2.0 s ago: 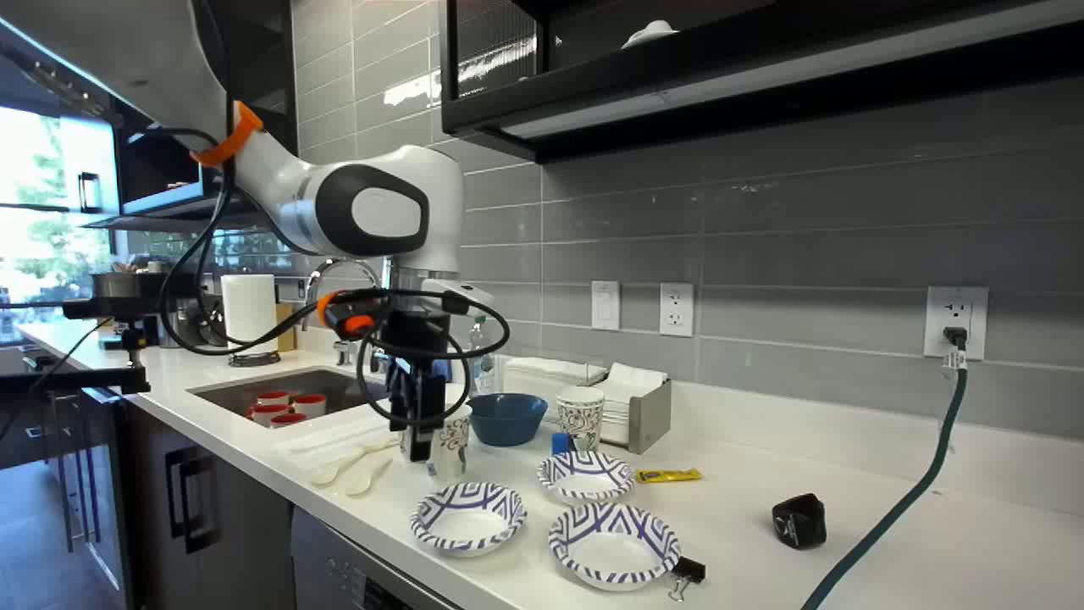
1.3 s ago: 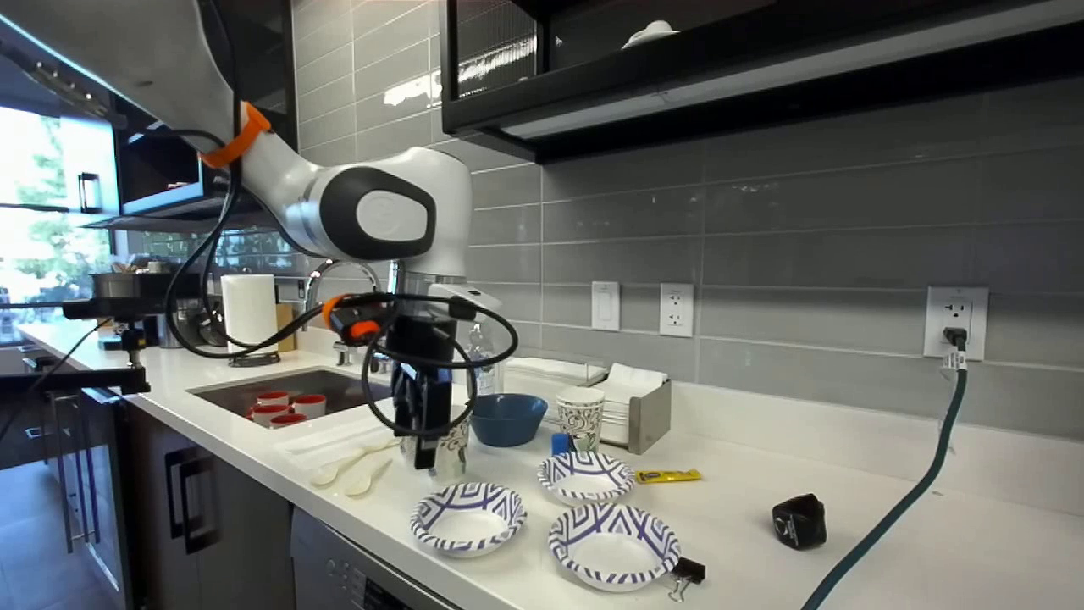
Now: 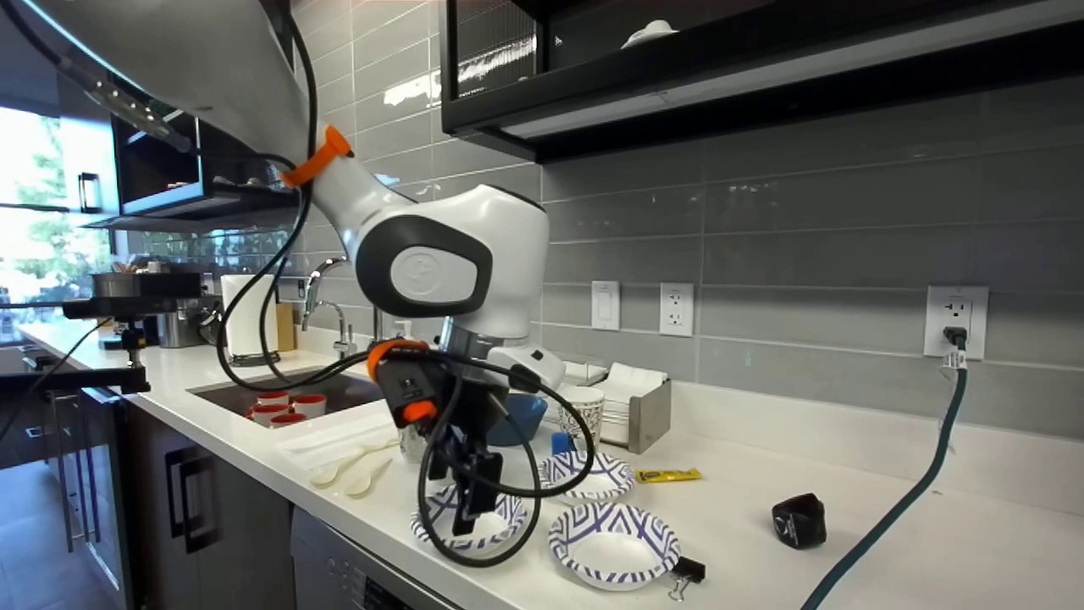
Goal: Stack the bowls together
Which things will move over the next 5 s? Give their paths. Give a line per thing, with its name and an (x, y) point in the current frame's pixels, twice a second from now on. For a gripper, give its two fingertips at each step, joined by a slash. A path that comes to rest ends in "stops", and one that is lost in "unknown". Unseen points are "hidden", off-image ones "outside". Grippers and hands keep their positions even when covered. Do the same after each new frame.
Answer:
blue-patterned paper bowl: (468, 518) (468, 518) (468, 518) (466, 518) (460, 517) (456, 484) (466, 452) (519, 440) (578, 432) (594, 482) (605, 504)
gripper: (462, 531)/(438, 481) (476, 558)/(454, 504) (478, 570)/(462, 530) (475, 556)/(472, 547) (481, 542)/(480, 540) (475, 503)/(475, 502) (487, 460)/(486, 458) (500, 462)/(499, 460) (582, 460)/(582, 458) (608, 531)/(607, 529) (627, 550)/(626, 548)

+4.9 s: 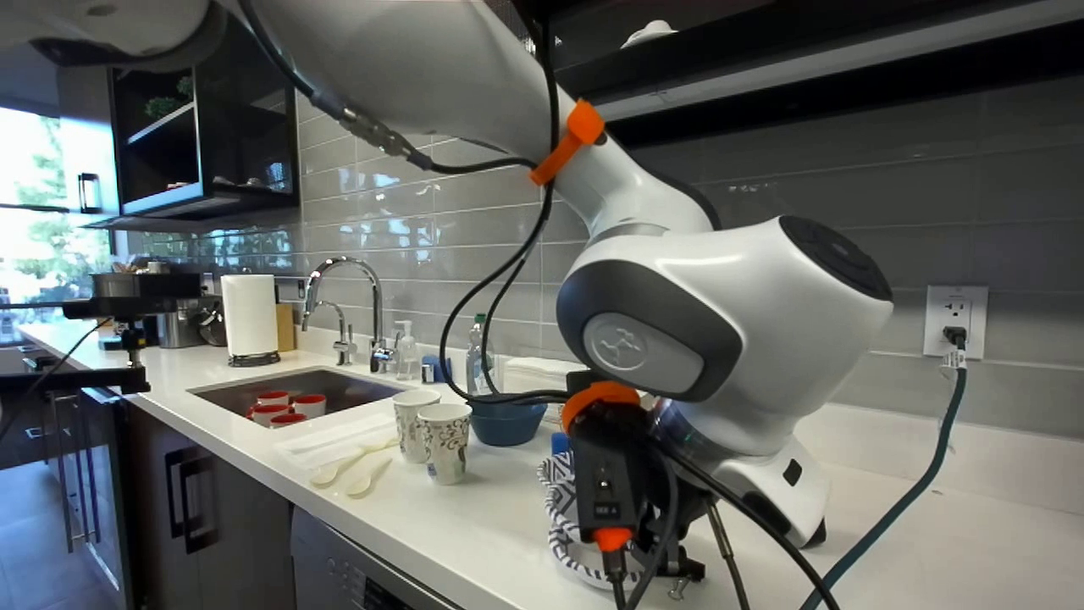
blue-patterned paper bowl: (603, 500) (612, 516) (613, 533) (613, 542) (613, 542) (613, 542) (622, 542) (626, 536) (621, 503) (598, 465) (576, 441)
blue-patterned paper bowl: (613, 546) (613, 546) (613, 546) (613, 546) (613, 546) (613, 546) (622, 546) (626, 541) (621, 508) (598, 470) (576, 446)
gripper: (622, 551)/(621, 548) (627, 555)/(627, 553) (632, 581)/(627, 548) (642, 591)/(626, 515) (654, 606)/(632, 521) outside/(635, 551) (644, 592)/(640, 579) (646, 573)/(645, 570) (643, 540)/(642, 537) (623, 501)/(622, 499) (591, 474)/(591, 471)

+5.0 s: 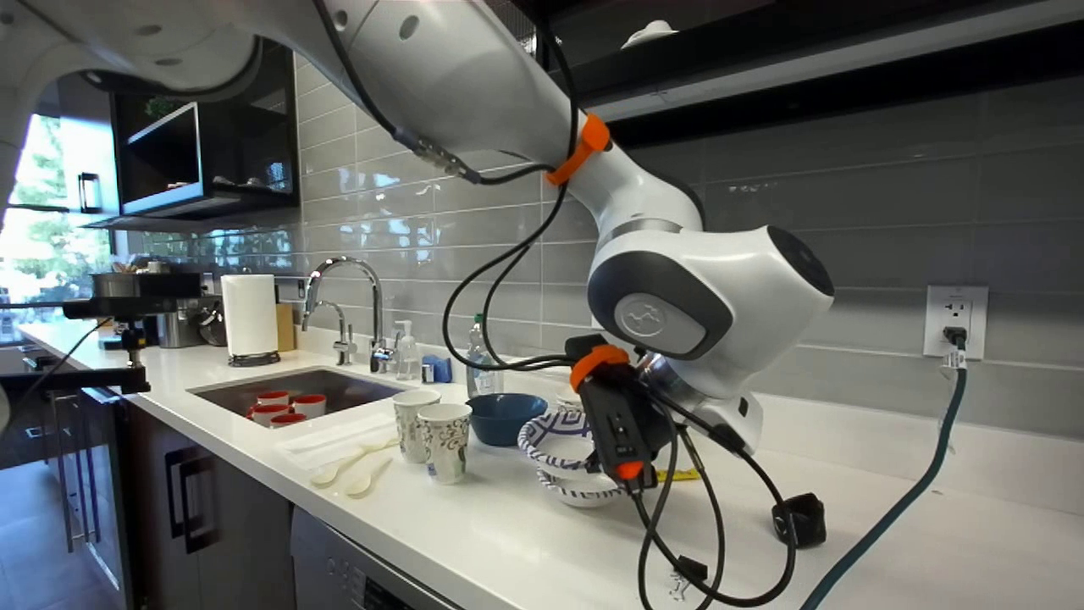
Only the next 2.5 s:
blue-patterned paper bowl: (576, 441) (581, 452) (588, 462) (594, 472) stops
blue-patterned paper bowl: (576, 446) (581, 457) (588, 467) (594, 477) stops
gripper: (591, 474)/(591, 471) (594, 480)/(593, 477) (603, 485)/(603, 483) (606, 497)/(605, 495) (622, 511)/(617, 495) (638, 506)/(619, 459)

